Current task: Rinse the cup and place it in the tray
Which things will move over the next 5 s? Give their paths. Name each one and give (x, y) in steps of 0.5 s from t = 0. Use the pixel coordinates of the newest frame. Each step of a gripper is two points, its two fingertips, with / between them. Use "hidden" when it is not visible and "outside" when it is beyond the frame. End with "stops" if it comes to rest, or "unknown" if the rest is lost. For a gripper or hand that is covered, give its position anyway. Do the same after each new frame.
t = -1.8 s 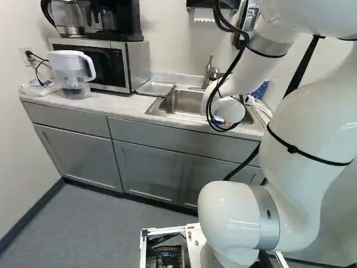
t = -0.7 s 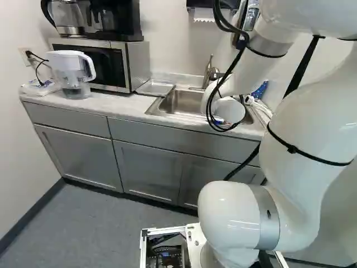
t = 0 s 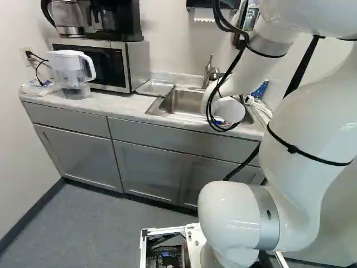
dark plastic cup: hidden hidden hidden hidden hidden hidden hidden (192, 85) (189, 80) (185, 74) (182, 72)
robot gripper: (208, 92)/(220, 93) (208, 92)/(220, 93) (208, 92)/(220, 93) (208, 92)/(220, 93) (206, 91)/(218, 93) (201, 90)/(213, 92) (194, 88)/(206, 89) (186, 84)/(199, 85) (183, 78)/(195, 81) (179, 73)/(190, 76) (177, 69)/(187, 74)

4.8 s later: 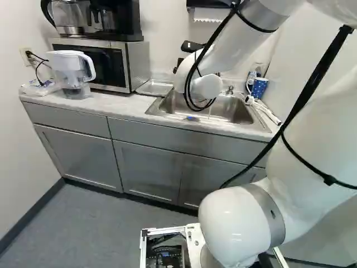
robot gripper: (177, 69)/(188, 74) (177, 68)/(186, 76) (178, 67)/(185, 77) (178, 66)/(183, 78) (179, 65)/(182, 77) (180, 65)/(181, 77) (181, 64)/(179, 76) (183, 64)/(178, 75) (184, 64)/(177, 74) (183, 64)/(178, 75) (181, 64)/(180, 76)

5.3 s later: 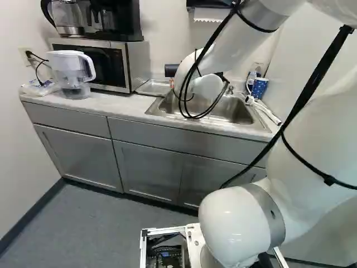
dark plastic cup: (178, 70) (178, 71) (178, 73) (178, 74) (180, 73) (182, 71) (181, 71) (175, 70) (168, 69) (163, 69) (161, 74)
robot gripper: (180, 64)/(181, 76) (179, 65)/(182, 77) (178, 66)/(184, 77) (177, 67)/(185, 77) (177, 68)/(186, 76) (177, 69)/(188, 74) (175, 71)/(188, 72) (170, 70)/(182, 71) (163, 69)/(175, 70) (158, 69)/(170, 70) (155, 73)/(167, 74)

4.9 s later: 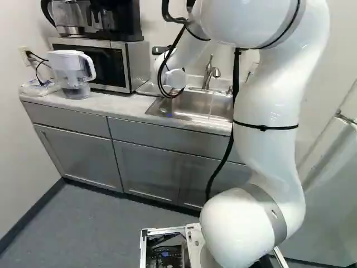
dark plastic cup: (161, 73) (161, 79) stops
robot gripper: (155, 72)/(167, 73) (155, 78)/(167, 79) (153, 80)/(168, 81) (151, 77)/(171, 79) (150, 72)/(172, 74) (150, 68)/(172, 70) (151, 64)/(173, 65) (157, 60)/(180, 62) (165, 55)/(187, 57) (174, 50)/(195, 51) (180, 48)/(202, 50)

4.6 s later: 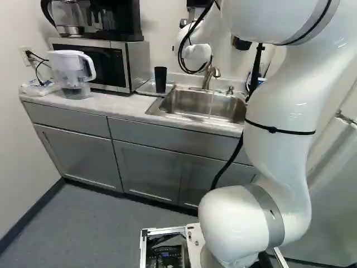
robot gripper: (175, 49)/(197, 50) (181, 48)/(203, 50) (186, 48)/(208, 49) (192, 48)/(214, 49) (195, 50)/(218, 51) (199, 51)/(221, 52) (200, 54)/(222, 55) (199, 60)/(223, 62) (199, 71)/(225, 74) (199, 84)/(225, 88) (199, 82)/(225, 86)

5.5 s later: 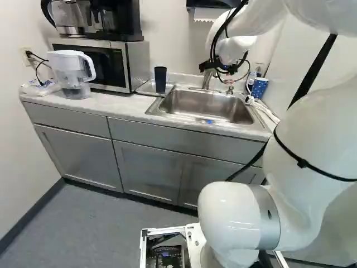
robot gripper: (201, 71)/(227, 74) (202, 61)/(226, 64) (200, 54)/(223, 56) (198, 53)/(221, 55) (196, 53)/(219, 54) (196, 52)/(218, 54) (196, 54)/(219, 55) (198, 59)/(222, 61) (200, 71)/(226, 74) (202, 85)/(228, 88) (203, 92)/(229, 94)

